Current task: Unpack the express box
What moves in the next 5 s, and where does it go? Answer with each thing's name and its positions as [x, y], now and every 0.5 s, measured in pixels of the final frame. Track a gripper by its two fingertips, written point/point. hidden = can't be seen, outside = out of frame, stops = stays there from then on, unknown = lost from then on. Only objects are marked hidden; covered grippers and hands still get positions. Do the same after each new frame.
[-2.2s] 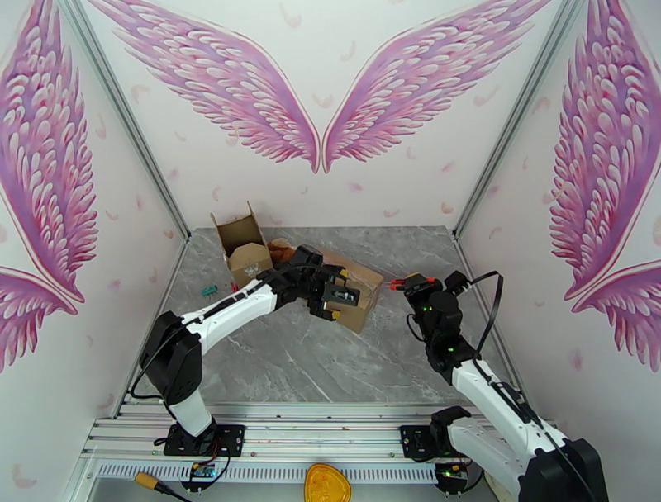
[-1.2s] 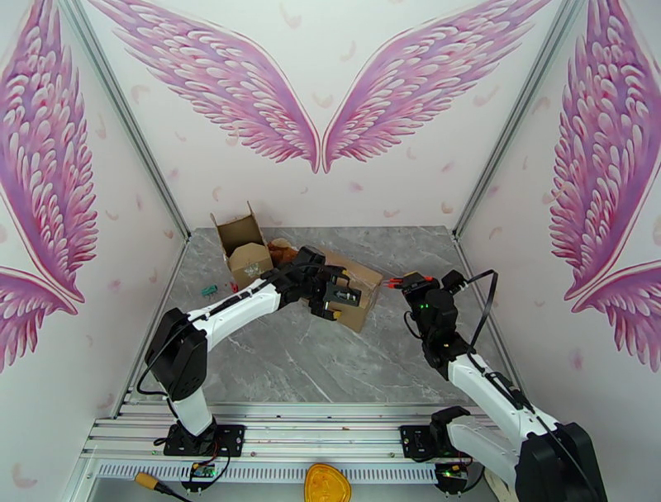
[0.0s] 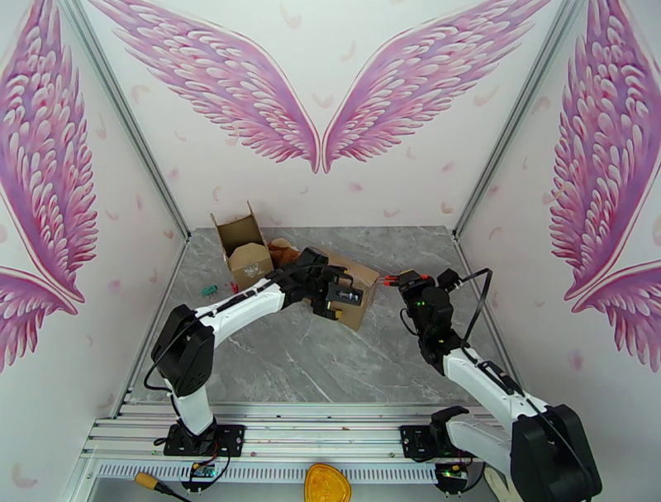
taped cardboard express box: [340, 287] [344, 283] [348, 280] [349, 281] [352, 282] [357, 283] [360, 278] stops
red and black utility knife: [404, 280] [396, 283] [390, 285] [386, 286] [388, 287] [394, 290] [389, 316] [397, 308] [408, 291] [409, 286] [408, 302]
left gripper: [342, 314]/[349, 274] [342, 308]/[350, 270] [343, 304]/[350, 267] [342, 306]/[349, 267] [344, 307]/[349, 268] [350, 308]/[354, 270] [360, 299]/[353, 265] [356, 279]/[342, 254] [345, 264]/[326, 250] [333, 251]/[309, 248] [333, 253]/[308, 250]
right gripper: [401, 284]/[403, 274] [396, 286]/[397, 276] [391, 288]/[392, 278] [390, 288]/[389, 277] [391, 288]/[390, 276] [398, 292]/[398, 281] [398, 318]/[397, 307] [402, 309]/[401, 299] [412, 291]/[410, 282] [416, 284]/[415, 275] [421, 300]/[406, 283]

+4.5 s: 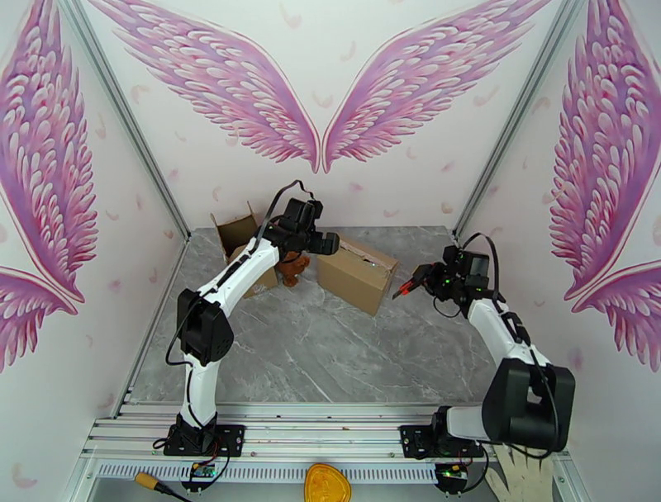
taped cardboard express box: [357, 275] [357, 275] [357, 275] [356, 276] [350, 282] [347, 283] [346, 284] [350, 284] stops
red and black utility knife: [409, 286] [408, 302] [407, 309] stops
left gripper: [333, 251]/[309, 248] [333, 253]/[308, 250] [333, 257]/[307, 257] [334, 259]/[308, 267] [334, 256]/[308, 264] [332, 260]/[307, 264] [331, 266]/[306, 266] [331, 271]/[308, 267] [333, 274]/[312, 268] [336, 265]/[315, 258] [335, 264]/[321, 258]
right gripper: [416, 284]/[415, 275] [421, 300]/[406, 283] [422, 273]/[402, 262] [388, 265]/[375, 255] [366, 280]/[355, 272] [358, 285]/[348, 275] [352, 286]/[344, 275] [353, 285]/[345, 274] [357, 283]/[349, 273] [364, 286]/[358, 278] [372, 278]/[368, 269]

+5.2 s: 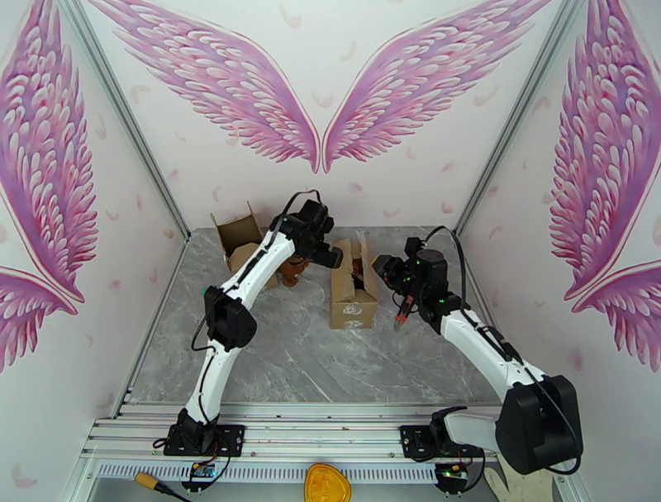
taped cardboard express box: [353, 284] [353, 284] [354, 283] [354, 283] [353, 282] [350, 281] [343, 280] [333, 278] stops
plush doll with striped shirt: [354, 281] [354, 281] hidden hidden hidden hidden hidden [329, 275] stops
left gripper: [335, 264]/[323, 259] [347, 273]/[339, 270] [354, 281]/[348, 277] [355, 284]/[349, 281] [353, 283]/[347, 280] [350, 282]/[344, 278] [339, 277]/[332, 274] [321, 270]/[315, 267] [313, 265]/[307, 263] [310, 261]/[304, 259] [308, 258]/[302, 256]
right gripper: [378, 274]/[374, 263] [377, 276]/[372, 266] [373, 277]/[369, 267] [370, 279]/[365, 270] [367, 282]/[363, 273] [364, 283]/[360, 274] [360, 281]/[356, 273] [357, 278]/[353, 271] [356, 276]/[352, 268] [357, 274]/[354, 266] [359, 271]/[356, 264]

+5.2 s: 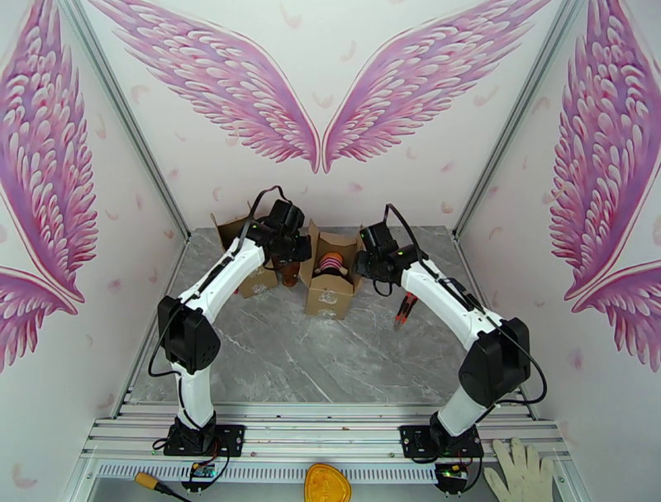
taped cardboard express box: [332, 274] [331, 266] [335, 267] [337, 269] [337, 268] [336, 268] [335, 267] [335, 261] stops
plush doll with striped shirt: [330, 272] [331, 264] [334, 265] [336, 267] [337, 266] [334, 255] [351, 232] [404, 209] [402, 239] [386, 262] [388, 270]
left gripper: [307, 256]/[302, 255] [308, 253]/[303, 252] [312, 256]/[307, 255] [312, 257]/[307, 256] [312, 257]/[306, 256] [310, 255]/[305, 254] [310, 253]/[304, 252] [309, 246]/[304, 245] [310, 243]/[298, 243] [309, 245]/[285, 246] [299, 254]/[266, 253]
right gripper: [359, 271]/[356, 263] [340, 247]/[333, 239] [333, 262]/[321, 258] [342, 269]/[323, 267] [343, 270]/[326, 269] [339, 262]/[325, 260] [358, 245]/[343, 241] [411, 224]/[395, 220] [410, 252]/[394, 249] [400, 267]/[377, 264] [415, 262]/[378, 260]

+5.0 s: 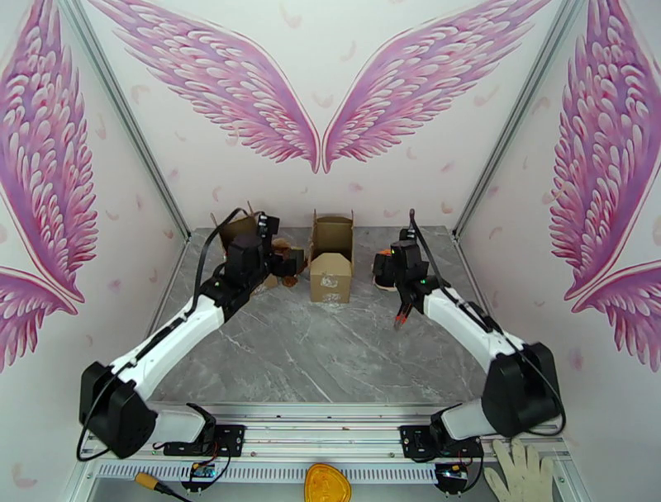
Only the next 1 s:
left gripper: [299, 254]/[266, 253] [250, 299]/[207, 300] [238, 302]/[199, 305]
right gripper: [415, 262]/[378, 260] [437, 305]/[394, 302] [420, 293]/[381, 300]

